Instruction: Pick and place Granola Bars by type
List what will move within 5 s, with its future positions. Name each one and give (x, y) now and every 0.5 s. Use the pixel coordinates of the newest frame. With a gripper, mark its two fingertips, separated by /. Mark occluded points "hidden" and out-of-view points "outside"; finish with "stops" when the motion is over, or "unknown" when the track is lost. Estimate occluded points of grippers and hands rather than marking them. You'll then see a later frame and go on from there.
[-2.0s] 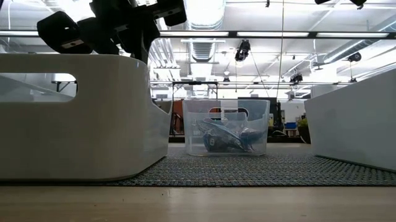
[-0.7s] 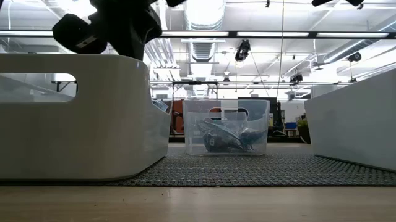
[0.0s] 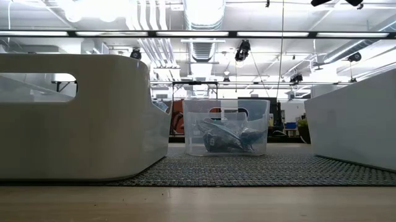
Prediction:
robot's right gripper: (312, 5)/(312, 5) (312, 5)/(312, 5) (312, 5)/(312, 5) (312, 5)/(312, 5) (312, 5)/(312, 5) (311, 4)/(311, 4) outside outside (250, 14)/(250, 14) (238, 44)/(244, 48) (228, 71)/(242, 77)

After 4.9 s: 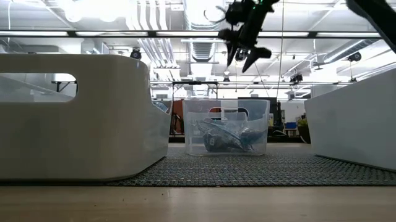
robot's right gripper: (229, 65)/(242, 71) (223, 94)/(239, 98) (216, 102)/(233, 105) (213, 123)/(232, 125) (218, 131)/(237, 133) (219, 130)/(238, 132) (216, 131)/(235, 134) (215, 133)/(234, 137) (214, 135)/(233, 139) (216, 138)/(235, 141) (216, 139)/(235, 143)

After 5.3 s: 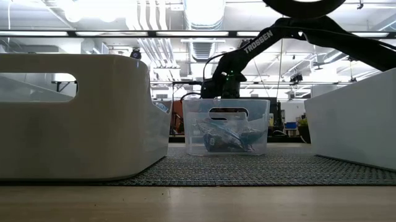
brown and silver wrapped granola bar: hidden hidden hidden hidden hidden (226, 89) (238, 53) hidden hidden hidden (358, 1)
robot's right gripper: (216, 139)/(235, 143) (220, 141)/(233, 144) (222, 142)/(230, 143) (224, 142)/(228, 143) (225, 139)/(228, 139) (221, 106)/(224, 107) (228, 55)/(230, 56) (238, 19)/(240, 21) outside outside outside

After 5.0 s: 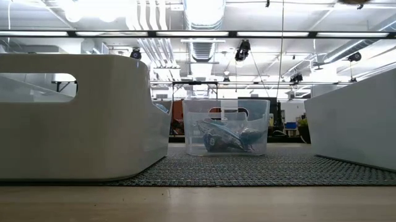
brown and silver wrapped granola bar: (358, 1) (373, 39) (372, 66) (371, 70) hidden hidden hidden hidden hidden hidden hidden
robot's right gripper: outside (386, 42)/(393, 42) (382, 76)/(389, 77) (382, 79)/(389, 79) (379, 78)/(393, 79) (372, 78)/outside (372, 76)/outside (373, 58)/(377, 58) (358, 19)/(358, 19) outside outside

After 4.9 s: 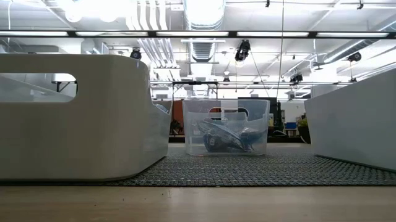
robot's left gripper: outside outside outside outside outside (129, 8)/(129, 8) (117, 23)/(117, 23) (110, 29)/(110, 29) (110, 33)/(110, 33) (109, 34)/(109, 34) (101, 31)/(101, 31)
robot's right gripper: outside outside outside outside outside (287, 8)/(287, 8) (298, 26)/(298, 26) (299, 36)/(299, 36) (296, 40)/(296, 40) (294, 44)/(294, 44) (294, 48)/(294, 48)

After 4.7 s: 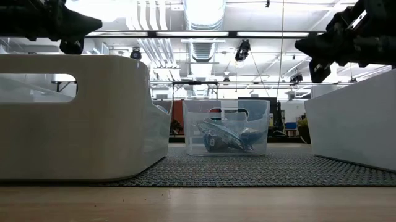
robot's left gripper: (106, 33)/(106, 33) (98, 31)/(98, 31) (100, 34)/(100, 34) (103, 47)/(103, 47) (103, 56)/(103, 56) (103, 60)/(103, 60) (94, 56)/(94, 56) (94, 61)/(94, 61) stops
robot's right gripper: (294, 45)/(294, 45) (292, 52)/(292, 52) (292, 54)/(292, 54) (292, 53)/(292, 53) (292, 53)/(292, 53) (292, 54)/(292, 54) (292, 54)/(292, 54) (292, 54)/(292, 54) (292, 54)/(292, 54) (292, 54)/(292, 54) (309, 29)/(309, 29)

